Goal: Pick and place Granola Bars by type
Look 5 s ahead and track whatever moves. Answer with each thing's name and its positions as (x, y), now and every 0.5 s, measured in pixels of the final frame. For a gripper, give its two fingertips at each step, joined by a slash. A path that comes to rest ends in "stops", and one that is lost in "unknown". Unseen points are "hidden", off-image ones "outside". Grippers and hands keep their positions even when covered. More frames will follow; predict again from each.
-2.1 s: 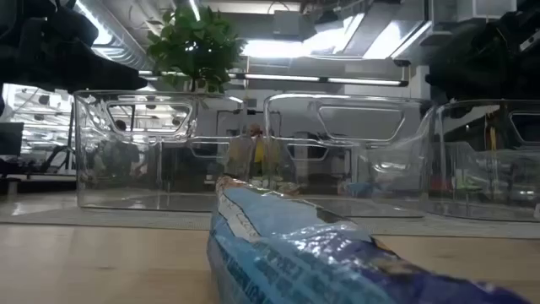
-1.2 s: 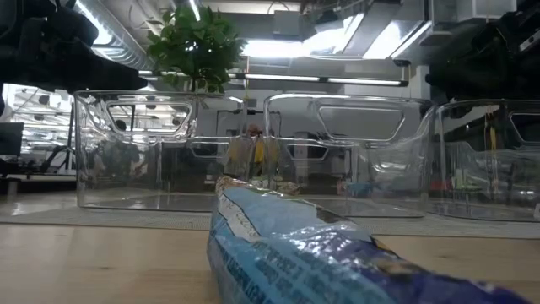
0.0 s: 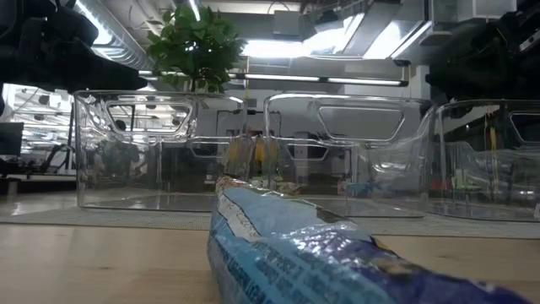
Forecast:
robot's left gripper: (146, 82)/(138, 76) (146, 82)/(138, 76) (146, 82)/(138, 76) (146, 82)/(138, 76) (146, 83)/(138, 76) (146, 82)/(138, 76) (146, 82)/(138, 76) (146, 82)/(138, 76) (147, 77)/(139, 70) (150, 38)/(147, 27) outside

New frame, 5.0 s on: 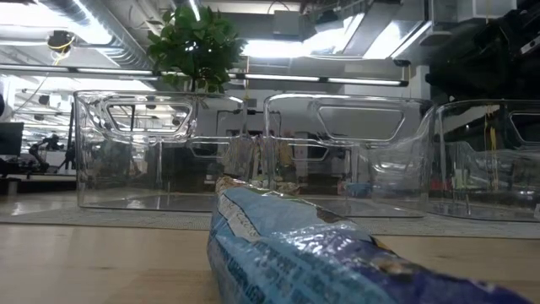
robot's left gripper: outside outside (107, 12)/outside (45, 26)/(57, 14) outside outside outside outside outside outside outside

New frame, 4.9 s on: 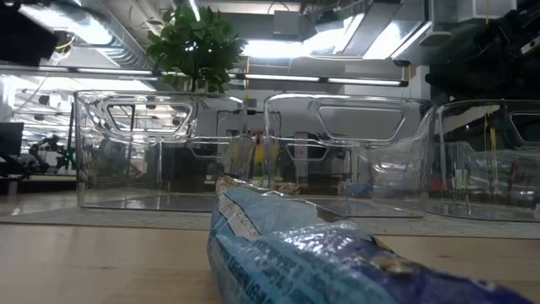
red granola bar: hidden (51, 57) (124, 4) hidden (197, 2) (212, 22) (210, 82) (193, 150) (180, 169) (173, 183) (170, 188)
robot's left gripper: outside (41, 40)/(41, 40) outside outside outside outside (191, 66)/(191, 66) (183, 139)/(183, 139) (162, 170)/(162, 169) (161, 173)/(163, 170) (191, 123)/(195, 110)

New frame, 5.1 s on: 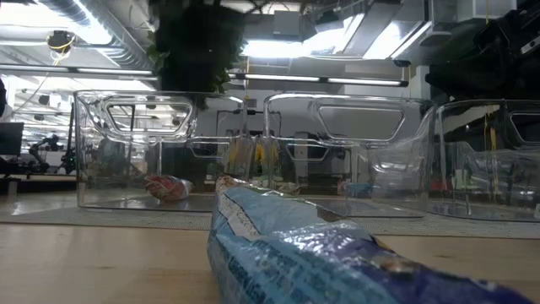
robot's left gripper: (203, 109)/(207, 96) (256, 17)/outside outside outside outside outside outside outside outside outside outside

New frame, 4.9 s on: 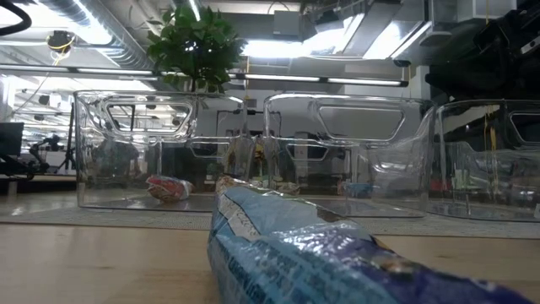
blue and orange granola bar: hidden hidden hidden hidden hidden hidden hidden hidden hidden (292, 6) (321, 35)
robot's left gripper: outside outside outside outside outside outside outside outside outside outside (334, 25)/(335, 23)

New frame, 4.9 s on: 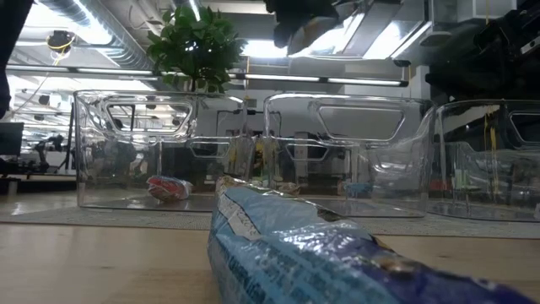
blue and orange granola bar: (321, 25) (321, 76) (320, 126) (315, 168) (319, 188) stops
robot's left gripper: (333, 20)/(333, 18) (331, 60)/(332, 59) (335, 117)/(336, 116) (324, 171)/(325, 170) (321, 175)/(325, 172) (328, 109)/(331, 100) outside outside outside outside outside

